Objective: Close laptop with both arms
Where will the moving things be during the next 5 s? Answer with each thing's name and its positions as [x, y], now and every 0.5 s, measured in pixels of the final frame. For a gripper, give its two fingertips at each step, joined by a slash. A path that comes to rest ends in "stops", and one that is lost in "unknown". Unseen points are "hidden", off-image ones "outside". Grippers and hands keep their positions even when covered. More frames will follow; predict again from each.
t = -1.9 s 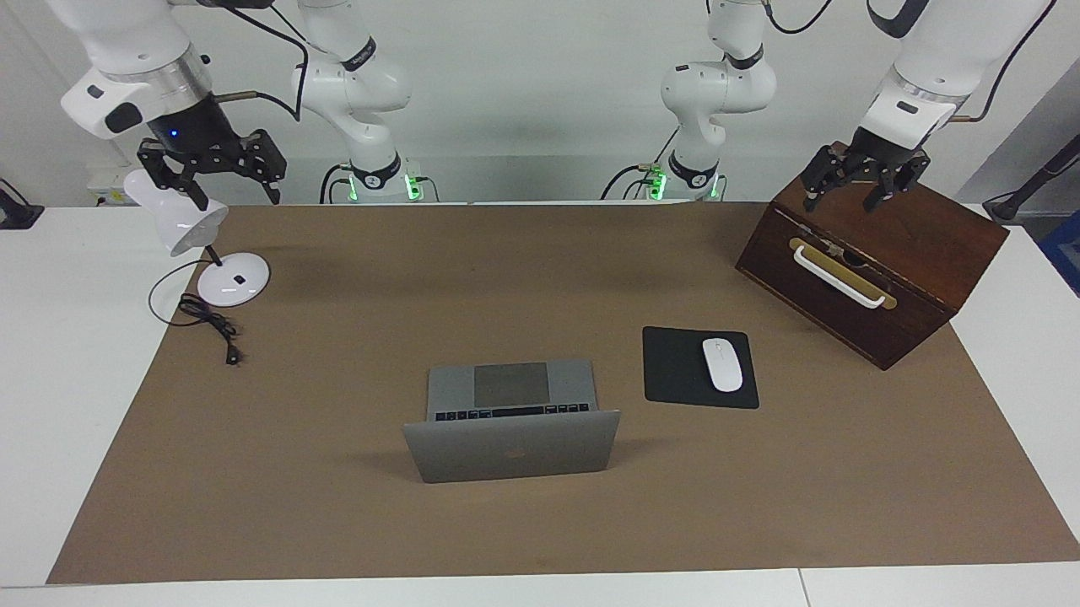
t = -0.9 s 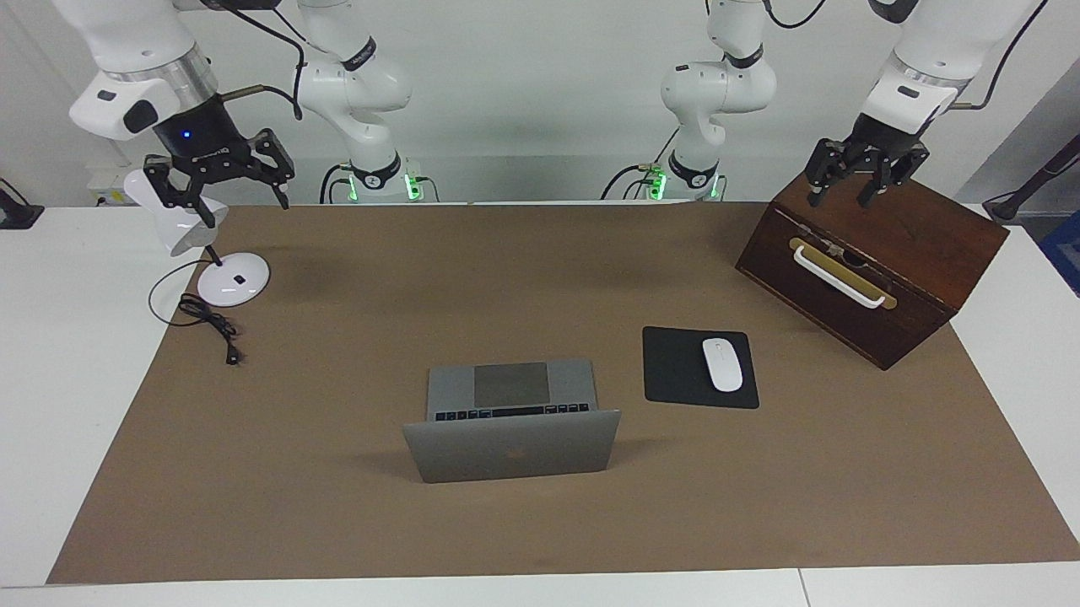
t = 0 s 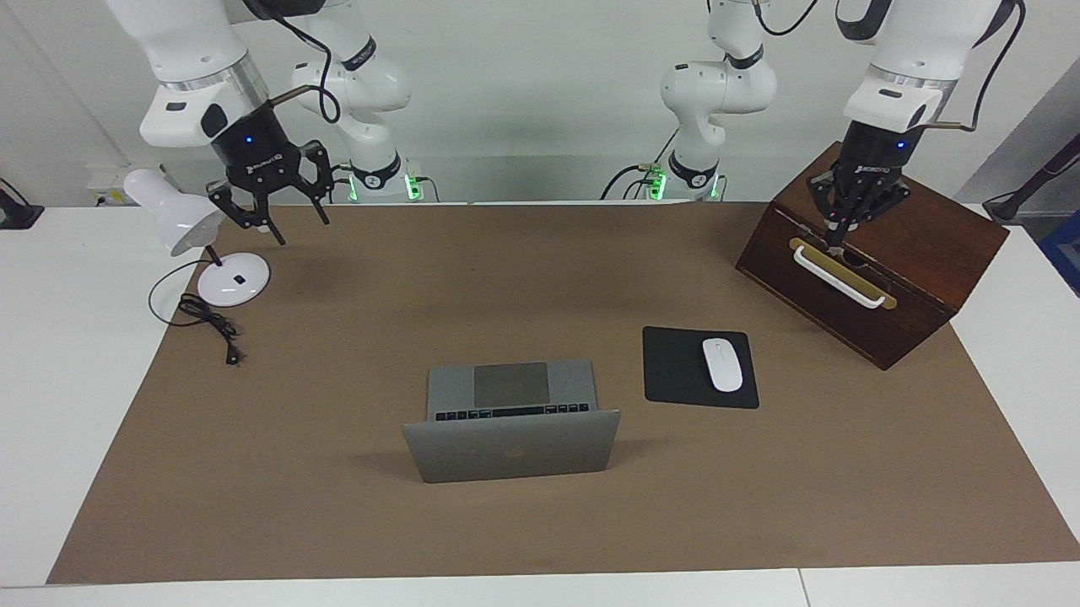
robot's left gripper: [836, 241]/[836, 241] [725, 281]/[725, 281] [647, 293]/[647, 293] [611, 324]/[611, 324] [593, 353]/[594, 353] [589, 373]/[589, 373] [601, 384]/[602, 384] [600, 394]/[600, 394] [600, 397]/[600, 397] [599, 397]/[599, 397] [586, 393]/[587, 393]
robot's right gripper: [279, 239]/[324, 219] [323, 262]/[324, 262] [356, 300]/[356, 300] [391, 344]/[392, 343] [421, 385]/[422, 385] [440, 416]/[440, 416] [458, 447]/[459, 447] [476, 446]/[477, 446] [477, 456]/[478, 456] [479, 457]/[480, 457] [490, 452]/[490, 452]

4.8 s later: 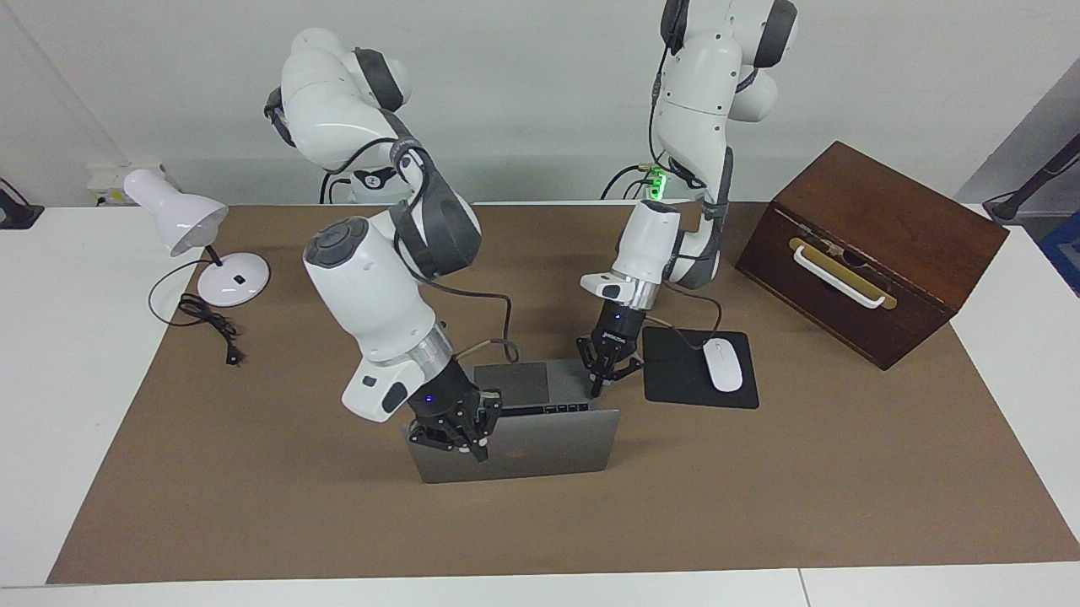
robot's right gripper: [485, 455]/[486, 454] [490, 448]/[490, 448] [489, 441]/[489, 441] [488, 431]/[488, 431] [486, 419]/[487, 419] [481, 415]/[482, 415] stops

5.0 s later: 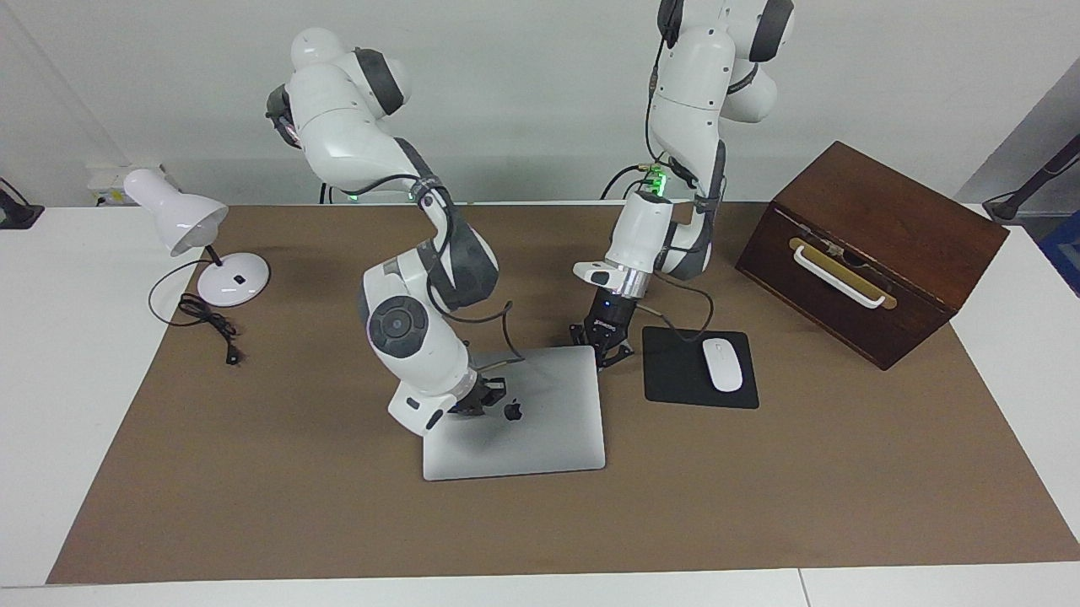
robot's left gripper: [588, 384]/[588, 384] [588, 383]/[589, 384] [595, 378]/[595, 378] [606, 361]/[606, 361] [627, 313]/[628, 313] [702, 267]/[702, 267] [774, 235]/[795, 238] [816, 203]/[874, 207] [826, 195]/[883, 197] [824, 216]/[880, 218] [826, 218]/[882, 218]
robot's right gripper: [479, 410]/[480, 410] [473, 393]/[473, 393] [454, 368]/[454, 368] [420, 332]/[421, 332] [392, 301]/[393, 301] [348, 283]/[389, 278] [329, 275]/[391, 268] [310, 251]/[375, 246] [311, 250]/[375, 246] [303, 253]/[366, 249] [298, 252]/[362, 249]

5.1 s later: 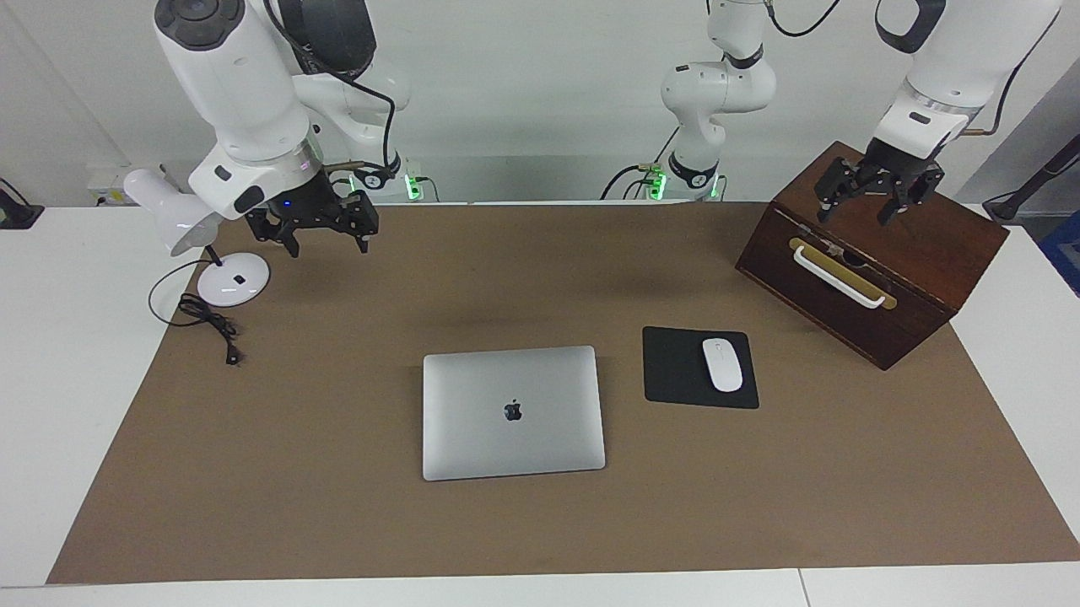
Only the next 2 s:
robot's right gripper: [298, 251]/[362, 248] [293, 259]/[355, 257] [288, 241]/[351, 240] [269, 245]/[332, 244] [268, 249]/[331, 248]

